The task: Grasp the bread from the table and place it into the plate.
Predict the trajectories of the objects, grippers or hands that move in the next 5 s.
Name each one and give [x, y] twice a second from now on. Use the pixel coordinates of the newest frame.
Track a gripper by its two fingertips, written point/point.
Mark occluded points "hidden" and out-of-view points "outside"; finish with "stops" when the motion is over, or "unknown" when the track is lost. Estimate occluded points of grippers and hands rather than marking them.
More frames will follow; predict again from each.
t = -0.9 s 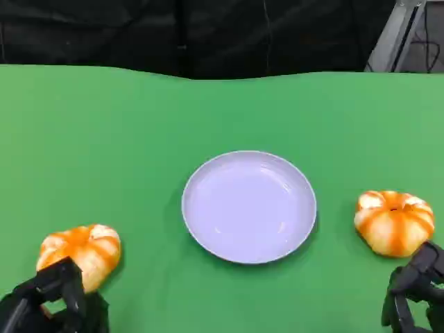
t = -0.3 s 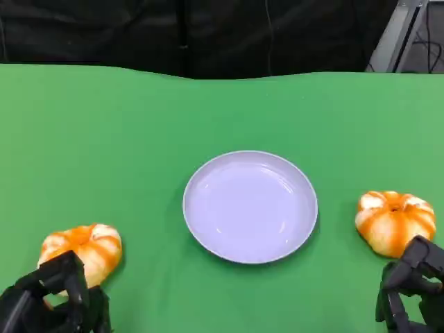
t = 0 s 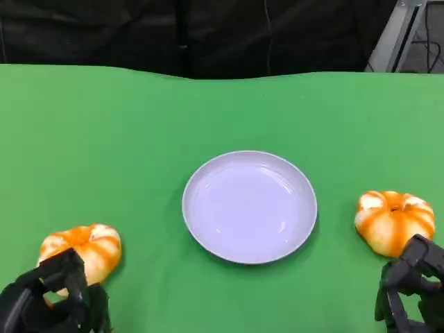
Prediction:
orange striped bread roll: [79, 259] [79, 259] [79, 259] [79, 259] [81, 249] [84, 240] [101, 223] [146, 201] [191, 179] [218, 181] [240, 188]
left black gripper: [96, 287]/[83, 314] [126, 316]/[139, 274] [86, 321]/[99, 235] [90, 297]/[94, 232] [90, 281]/[89, 223] [101, 272]/[93, 219] [116, 255]/[107, 204] [156, 234]/[153, 182] [197, 213]/[199, 161] [222, 212]/[227, 161] [243, 216]/[251, 168]

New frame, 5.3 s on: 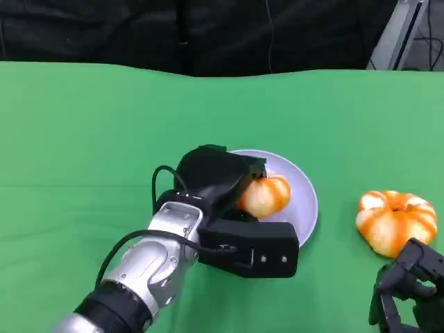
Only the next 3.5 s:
orange striped bread roll: [254, 193] [258, 201] [262, 209] [266, 217] stops
left black gripper: [255, 218]/[265, 172] [250, 220]/[263, 160] [245, 222]/[261, 149] [239, 223]/[259, 137] [240, 216]/[263, 163] [228, 235]/[248, 205] [158, 315]/[154, 289] [101, 323]/[83, 332]
right black gripper: [384, 270]/[373, 323] [384, 270]/[373, 323] [384, 270]/[373, 323] [384, 270]/[373, 323] [384, 269]/[373, 322] [385, 269]/[374, 322] [388, 268]/[378, 320] [392, 266]/[382, 318]

